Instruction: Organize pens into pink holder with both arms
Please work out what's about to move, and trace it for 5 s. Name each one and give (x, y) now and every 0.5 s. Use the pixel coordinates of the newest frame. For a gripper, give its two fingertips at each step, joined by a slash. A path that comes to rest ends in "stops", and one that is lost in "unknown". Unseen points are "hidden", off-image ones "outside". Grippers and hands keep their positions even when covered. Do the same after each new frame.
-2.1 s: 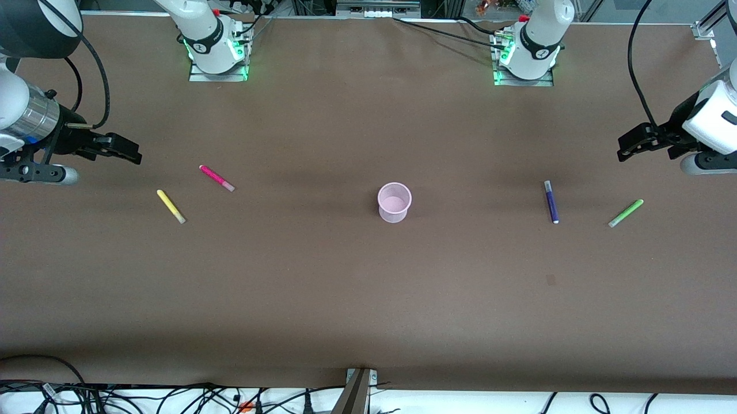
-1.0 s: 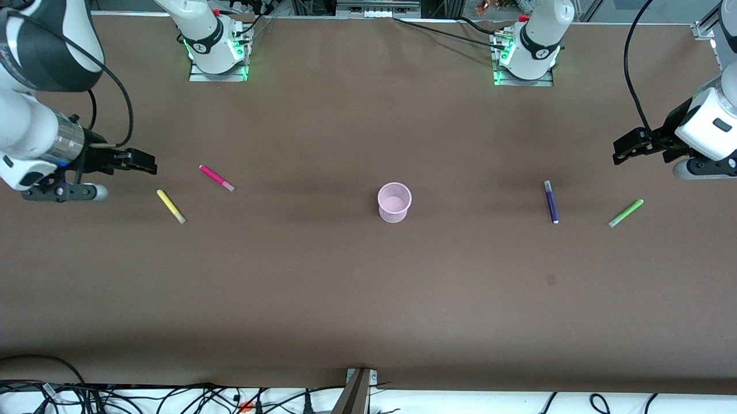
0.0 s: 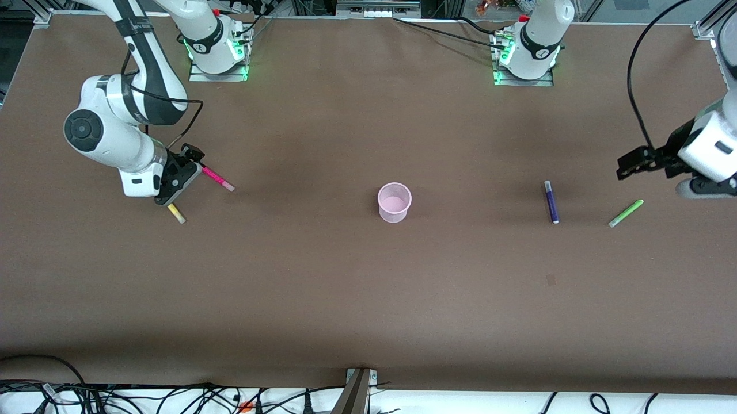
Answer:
pink pen: (217, 177) (217, 177) (217, 177) (217, 177) (217, 177) (217, 177) (215, 180) (212, 185) (210, 191) (232, 197) (315, 203)
robot's left gripper: (620, 174)/(664, 172) (597, 205)/(637, 204) (598, 205)/(638, 204) (600, 209)/(639, 207) (595, 215)/(631, 213) (568, 214)/(601, 214) (560, 208)/(592, 208) (550, 201)/(581, 202) (541, 201)/(571, 202) (543, 214)/(565, 215) (547, 216)/(557, 216)
robot's right gripper: (177, 189)/(201, 167) (187, 186)/(207, 162) (196, 184)/(215, 162) (199, 183)/(216, 163) (204, 183)/(217, 168) (206, 182)/(216, 171) (209, 180)/(213, 174) (202, 185)/(206, 182) (198, 190)/(202, 186) (208, 196)/(212, 190) (303, 198)/(306, 193)

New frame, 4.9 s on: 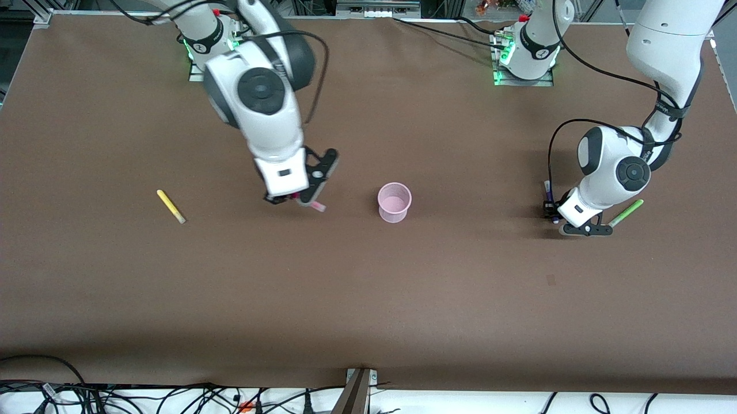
pink pen: (306, 201) (360, 207) (370, 192) (359, 181) (371, 183) (377, 189) (380, 189) (378, 192) (383, 196) (388, 199) (391, 201)
blue-purple pen: (552, 201) (553, 201) (559, 200) (571, 188) (573, 185) (567, 191) (564, 200) (557, 201) (541, 194) (526, 187) (499, 189)
robot's left gripper: (546, 215)/(559, 216) (549, 216)/(555, 217) (556, 215)/(562, 215) (566, 204)/(572, 205) (567, 201)/(571, 203) (560, 204)/(563, 208) (557, 209)/(559, 215) (551, 208)/(553, 215) (543, 200)/(543, 207) (540, 192)/(540, 200) (496, 187)/(495, 195)
robot's right gripper: (290, 197)/(293, 192) (345, 207)/(349, 202) (365, 193)/(367, 188) (351, 181)/(353, 176) (364, 183)/(366, 178) (370, 191)/(372, 187) (374, 191)/(375, 187) (371, 195)/(373, 190) (372, 197)/(376, 186) (359, 202)/(370, 178) (215, 171)/(254, 148)

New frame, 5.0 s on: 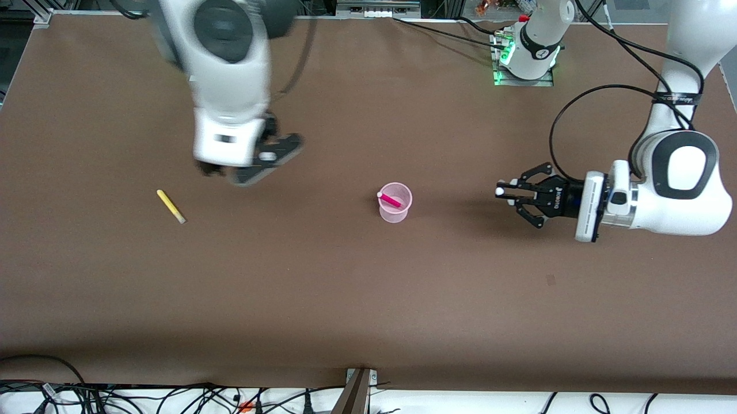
blue-purple pen: (500, 189) (438, 199) (400, 198) (396, 202) stops
robot's left gripper: (496, 187)/(495, 195) (430, 202)/(430, 210) (396, 192)/(397, 199) (395, 198)/(396, 205) (405, 193)/(408, 223) (427, 203)/(434, 241) (455, 213)/(462, 252) (500, 206)/(505, 243) (526, 177)/(541, 204) (560, 154)/(593, 171) (622, 133)/(672, 141)
robot's right gripper: (217, 171)/(256, 148) (101, 164)/(152, 152) (91, 179)/(134, 172) (98, 171)/(139, 166) stops

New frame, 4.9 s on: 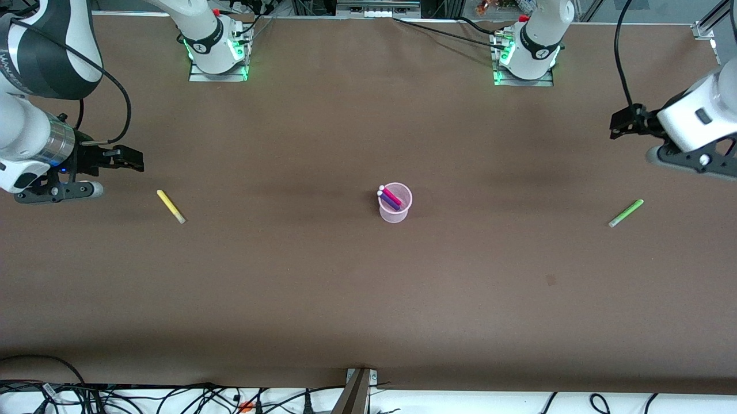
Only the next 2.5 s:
robot's left gripper: (615, 134)/(663, 144) (652, 138)/(705, 143) (643, 134)/(694, 139) (641, 132)/(691, 137) (640, 128)/(689, 131) unknown

